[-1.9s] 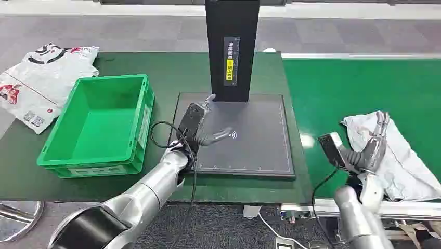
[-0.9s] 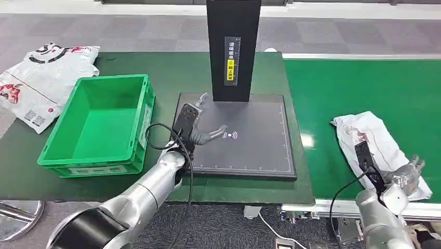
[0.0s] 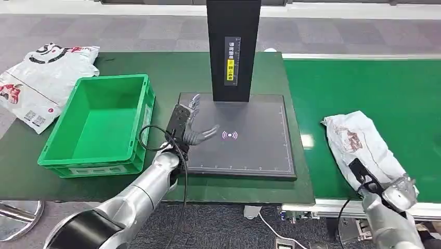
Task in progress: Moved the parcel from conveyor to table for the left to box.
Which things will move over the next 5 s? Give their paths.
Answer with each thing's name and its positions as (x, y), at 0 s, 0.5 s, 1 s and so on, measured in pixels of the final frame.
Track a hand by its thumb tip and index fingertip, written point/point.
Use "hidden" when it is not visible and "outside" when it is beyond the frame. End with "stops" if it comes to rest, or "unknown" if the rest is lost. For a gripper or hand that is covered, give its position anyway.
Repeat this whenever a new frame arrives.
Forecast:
white plastic parcel with red print: (367, 155) (356, 152) (356, 125) (356, 97) (288, 100) (254, 116) (249, 127) (241, 125) (243, 128) (256, 129) (265, 135)
white plastic parcel with red print: hidden hidden hidden (439, 142) (437, 148) (436, 155) (435, 162) (434, 167) (433, 171) (432, 174) (429, 176)
left robot hand: (218, 126)/(198, 95) (212, 127)/(192, 94) (209, 125)/(187, 94) (205, 124)/(182, 93) (207, 120)/(183, 88) (209, 117)/(185, 84) (215, 114)/(190, 79) (216, 113)/(192, 78) (219, 114)/(194, 79) (227, 119)/(205, 83) (250, 145)/(240, 102)
right robot hand: (376, 183)/(407, 177) (371, 179)/(389, 173) (370, 153)/(391, 147) (368, 127)/(393, 121) (312, 128)/(332, 117) (270, 149)/(285, 136) (265, 158)/(276, 144) (248, 150)/(261, 130) (243, 154)/(265, 113) (271, 132)/(303, 104) (310, 122)/(341, 107)

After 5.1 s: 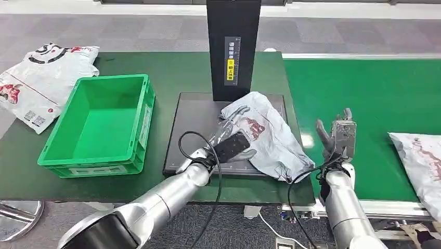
white plastic parcel with red print: (267, 136) (267, 136) (267, 136) (264, 137) (254, 139) (247, 142) (232, 151) (233, 151) (233, 151) (233, 151) (226, 136)
white plastic parcel with red print: (429, 177) (426, 179) (419, 180) (414, 181) (409, 181) (403, 181) (398, 180) (394, 180) (390, 181) (387, 181) (381, 181)
left robot hand: (256, 151)/(248, 107) (263, 162)/(260, 117) (268, 177)/(272, 142) (262, 171)/(262, 143) (244, 141)/(227, 111) (235, 133)/(217, 104) (232, 130)/(214, 100) (246, 144)/(234, 105) (249, 162)/(246, 134) (247, 175)/(252, 160) (239, 159)/(245, 139)
right robot hand: (318, 120)/(348, 109) (303, 131)/(323, 122) (302, 125)/(321, 117) (286, 134)/(303, 123) (260, 146)/(275, 122) (243, 151)/(260, 115) (238, 158)/(251, 123) (295, 127)/(332, 104) (308, 119)/(349, 98) (310, 117)/(349, 96) (307, 116)/(346, 95)

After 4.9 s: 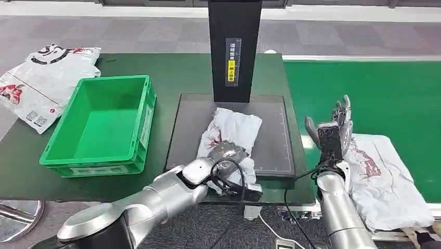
white plastic parcel with red print: (229, 151) (216, 80) (146, 34) (70, 47) (69, 81) (100, 92) (114, 98) stops
white plastic parcel with red print: (382, 181) (377, 181) (370, 180) (364, 180) (355, 179) (349, 178) (344, 178) (341, 178) (339, 177) stops
white plastic parcel with red print: hidden hidden hidden (438, 128) (437, 133) (435, 137) (434, 142) (433, 147) (432, 151) (430, 155) (427, 158)
left robot hand: (240, 172)/(247, 153) (232, 108)/(234, 85) (181, 55)/(176, 33) (118, 66)/(112, 45) (108, 93)/(102, 74) (109, 72)/(83, 48) (106, 58)/(73, 33) (137, 73)/(111, 48) (194, 106)/(180, 78) (225, 128)/(213, 95) (234, 137)/(221, 102)
right robot hand: (307, 117)/(346, 96) (308, 112)/(347, 91) (298, 117)/(333, 97) (297, 127)/(331, 109) (301, 133)/(333, 113) (302, 129)/(335, 111) (301, 129)/(334, 111) (297, 128)/(328, 109) (290, 124)/(319, 105) (297, 133)/(331, 110) (311, 147)/(357, 124)

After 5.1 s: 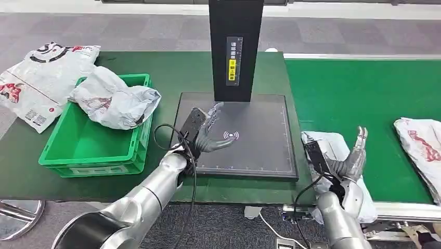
white plastic parcel with red print: (338, 177) (333, 177) (325, 176) (321, 170) (336, 125) (347, 111) (261, 130) (242, 143) (230, 150) stops
white plastic parcel with red print: (427, 159) (421, 160) (411, 158) (406, 158) (405, 160) (403, 160) (398, 160) (392, 159) (387, 159) (381, 159) (375, 159)
left robot hand: (235, 138)/(223, 103) (232, 136)/(220, 102) (229, 136)/(218, 101) (223, 134)/(206, 101) (214, 133)/(198, 100) (215, 131)/(198, 99) (218, 124)/(197, 94) (219, 121)/(196, 91) (220, 120)/(196, 90) (221, 119)/(196, 88) (226, 122)/(204, 88)
right robot hand: (314, 150)/(362, 127) (332, 182)/(378, 177) (327, 176)/(352, 169) (307, 151)/(338, 156) (341, 120)/(373, 116) (358, 116)/(390, 100) (272, 118)/(289, 104) (245, 127)/(267, 118) (228, 133)/(251, 120) (234, 131)/(257, 104) (255, 120)/(285, 90)

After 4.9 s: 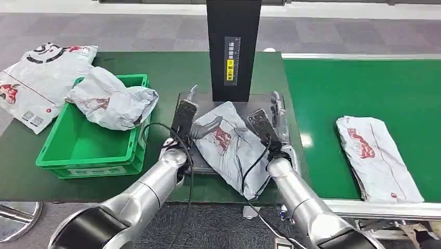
white plastic parcel with red print: (232, 148) (238, 148) (237, 156) (232, 155) (225, 129) (215, 77) (191, 110) (187, 117) stops
white plastic parcel with red print: (376, 159) (370, 159) (364, 160) (356, 160) (351, 160) (345, 159) (339, 159) (334, 159) (329, 159) stops
left robot hand: (222, 118)/(196, 85) (243, 140)/(234, 100) (251, 170)/(252, 147) (241, 170)/(244, 149) (228, 138)/(230, 116) (203, 66)/(198, 36) (165, 52)/(159, 16) (120, 50)/(109, 14) (115, 65)/(102, 24) (128, 75)/(115, 35) (172, 99)/(158, 66)
right robot hand: (247, 124)/(275, 91) (286, 105)/(323, 84) (302, 101)/(339, 83) (303, 100)/(339, 81) (303, 104)/(340, 85) (304, 101)/(340, 84) (304, 101)/(340, 86) (311, 114)/(346, 100) (316, 120)/(351, 106) (316, 120)/(350, 106) (312, 117)/(346, 101)

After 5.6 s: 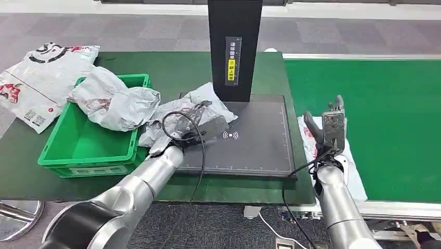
white plastic parcel with red print: (187, 118) (186, 120) (184, 122) (183, 123) (182, 120) (189, 107) (197, 87) (194, 84) stops
left robot hand: (225, 127)/(211, 102) (217, 129)/(208, 108) (210, 132)/(205, 114) (205, 133)/(202, 116) (204, 128)/(202, 111) (206, 102)/(203, 83) (207, 67)/(203, 45) stops
right robot hand: (307, 112)/(340, 96) (303, 112)/(335, 96) (299, 112)/(330, 96) (296, 111)/(327, 95) (294, 111)/(326, 94) (294, 107)/(325, 91) stops

